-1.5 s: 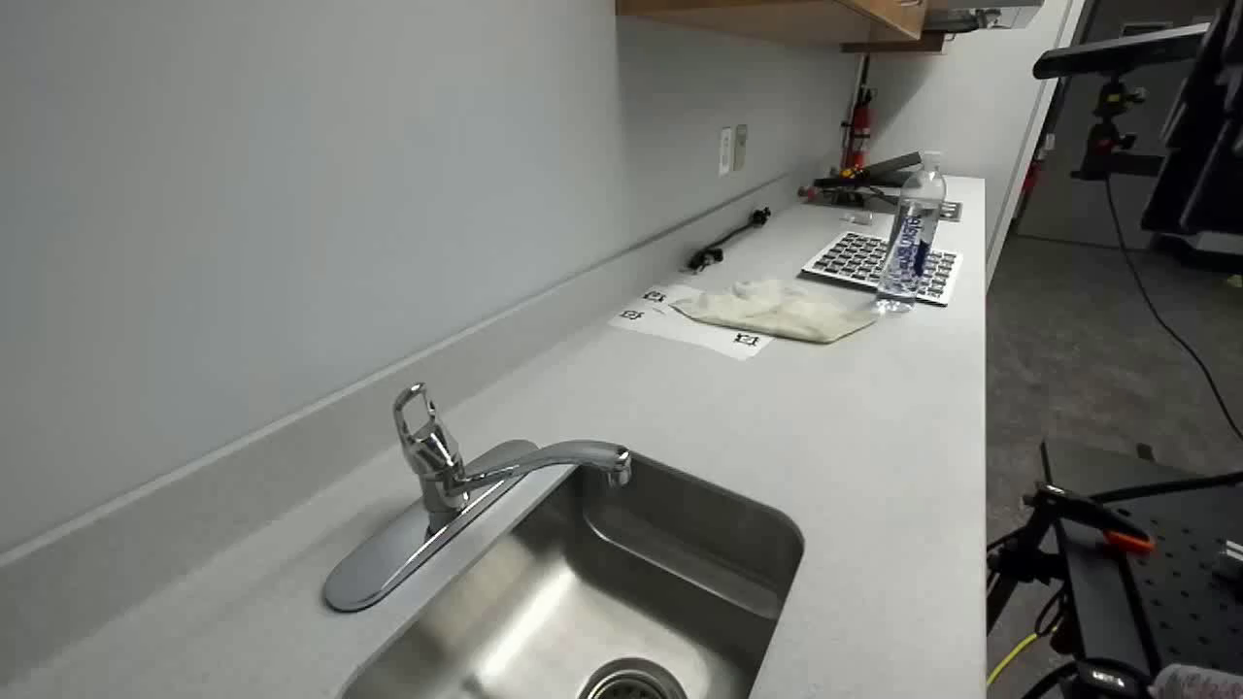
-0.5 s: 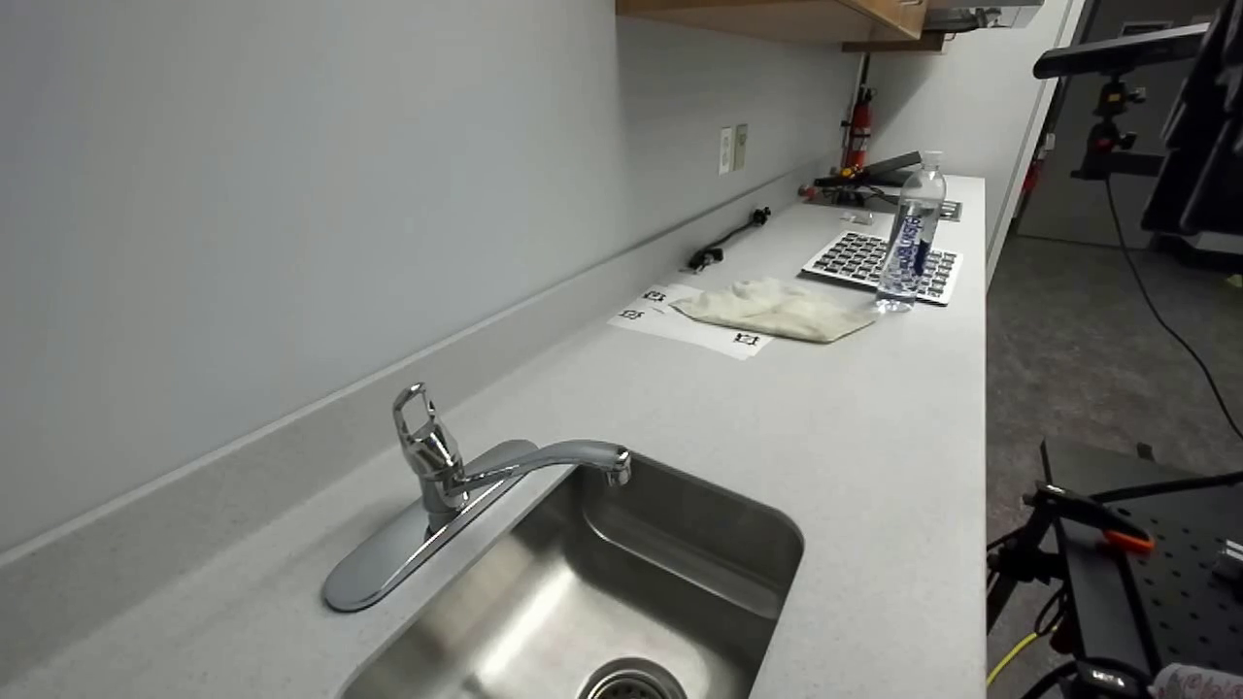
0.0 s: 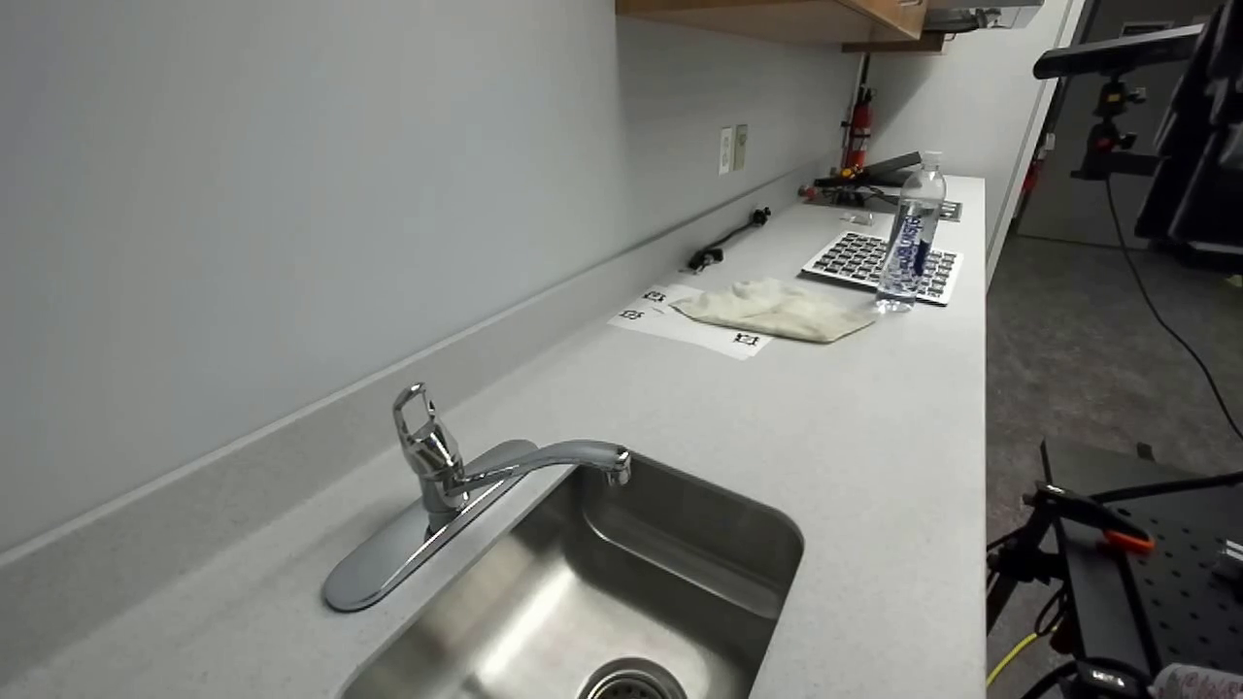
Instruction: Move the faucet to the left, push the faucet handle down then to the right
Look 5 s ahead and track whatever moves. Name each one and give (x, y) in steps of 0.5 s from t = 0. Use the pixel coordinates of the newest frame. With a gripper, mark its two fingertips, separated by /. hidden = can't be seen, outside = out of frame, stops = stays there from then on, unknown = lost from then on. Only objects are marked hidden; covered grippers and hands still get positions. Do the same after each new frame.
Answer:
chrome faucet spout: (548, 464) (548, 464) (548, 464) (548, 464) (548, 464) (548, 464) (548, 464) (548, 464) (548, 464) (541, 471) (519, 492)
gripper: (1161, 234)/(1205, 236) (1067, 245)/(1066, 251) (927, 240)/(896, 244) (814, 272)/(777, 294) (756, 284)/(717, 315) (750, 283)/(710, 313) (726, 336)/(682, 371) (682, 399)/(635, 440) (665, 418)/(616, 461) (657, 424)/(606, 467) (624, 460)/(564, 509)

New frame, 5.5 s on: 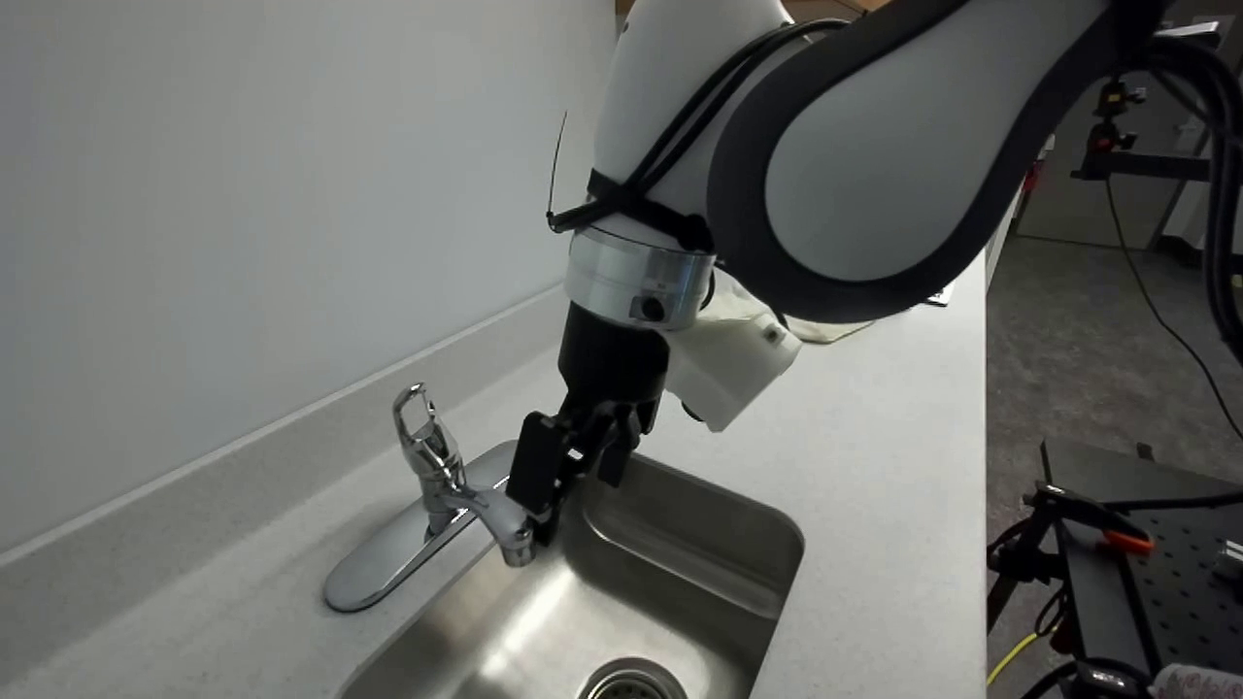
chrome faucet spout: (495, 516) (451, 544) stops
gripper: (606, 484)/(541, 538) (550, 497)/(469, 558) (493, 505)/(392, 574) (475, 466)/(374, 522) (459, 379)/(365, 408) (449, 354)/(354, 376) (453, 362)/(360, 385) (404, 351)/(303, 368) (372, 359)/(269, 378) (397, 376)/(305, 399) (425, 394)/(339, 422)

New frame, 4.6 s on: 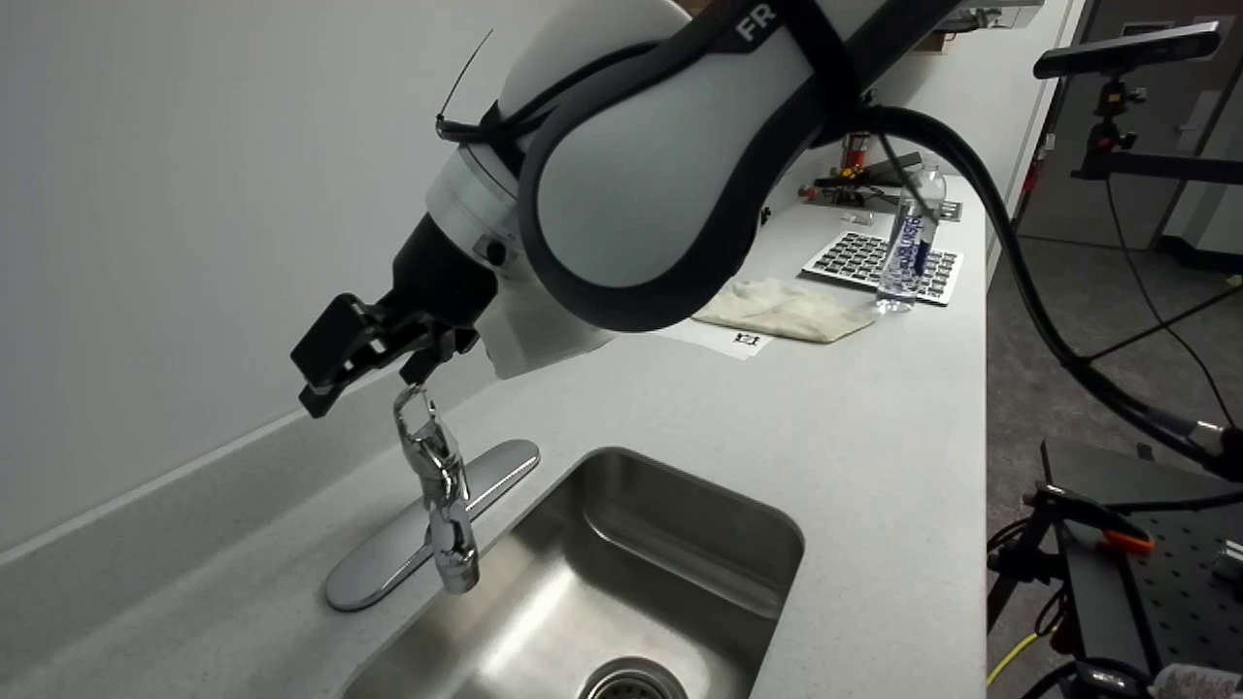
chrome faucet handle: (422, 427) (430, 432) (438, 437) (441, 457) (452, 444) stops
gripper: (403, 382)/(312, 407) (432, 396)/(347, 424) (466, 405)/(389, 437) (518, 411)/(457, 448) (536, 413)/(482, 454) (543, 415)/(489, 459) (537, 416)/(481, 461) (501, 370)/(431, 408) (497, 292)/(420, 314) (510, 248)/(433, 255) (526, 241)/(452, 245)

